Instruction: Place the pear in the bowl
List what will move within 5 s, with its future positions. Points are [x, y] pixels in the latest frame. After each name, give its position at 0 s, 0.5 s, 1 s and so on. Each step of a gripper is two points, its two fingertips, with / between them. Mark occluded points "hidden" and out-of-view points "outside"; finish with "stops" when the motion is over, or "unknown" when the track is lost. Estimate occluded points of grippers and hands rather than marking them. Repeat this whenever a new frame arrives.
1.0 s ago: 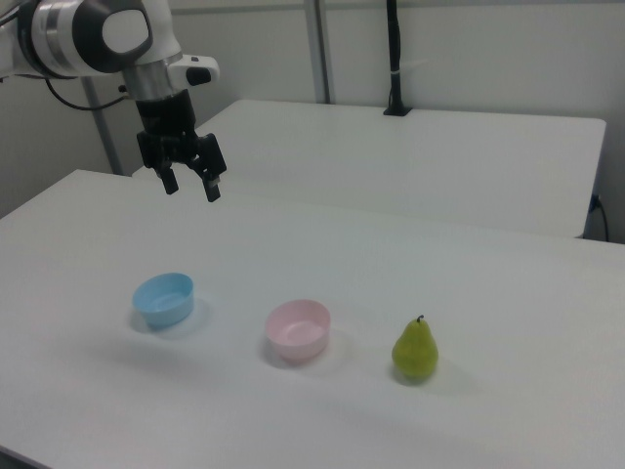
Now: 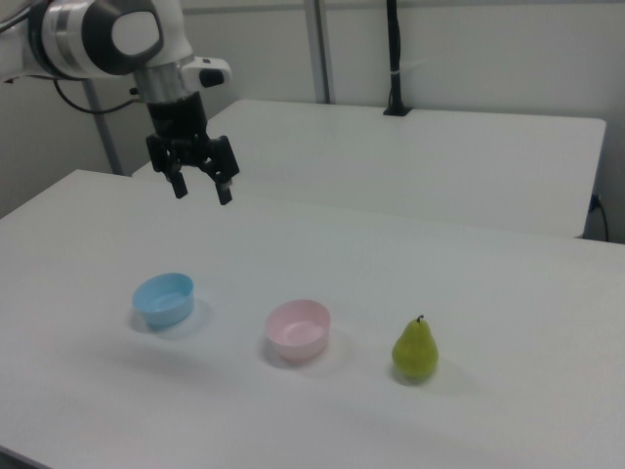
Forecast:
green pear: [415, 352] [415, 352] [415, 352] [415, 352] [415, 352] [418, 352] [400, 336] [376, 317] [352, 298] [326, 306] [300, 315]
gripper: [226, 202]/[185, 197] [277, 213]/[232, 208] [339, 245]/[290, 239] [391, 289]/[340, 283] [433, 328]/[380, 323] [444, 344]/[395, 340] [440, 352]/[407, 349] [430, 329]/[396, 326] [373, 301]/[342, 297] [304, 303]/[278, 298] [304, 315]/[279, 310]

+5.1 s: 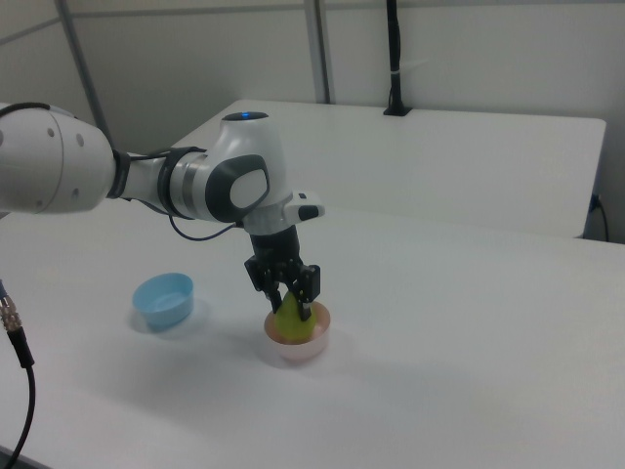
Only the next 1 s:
gripper: [306, 318]/[281, 312] [315, 313]/[276, 304] [273, 248]/[235, 242]

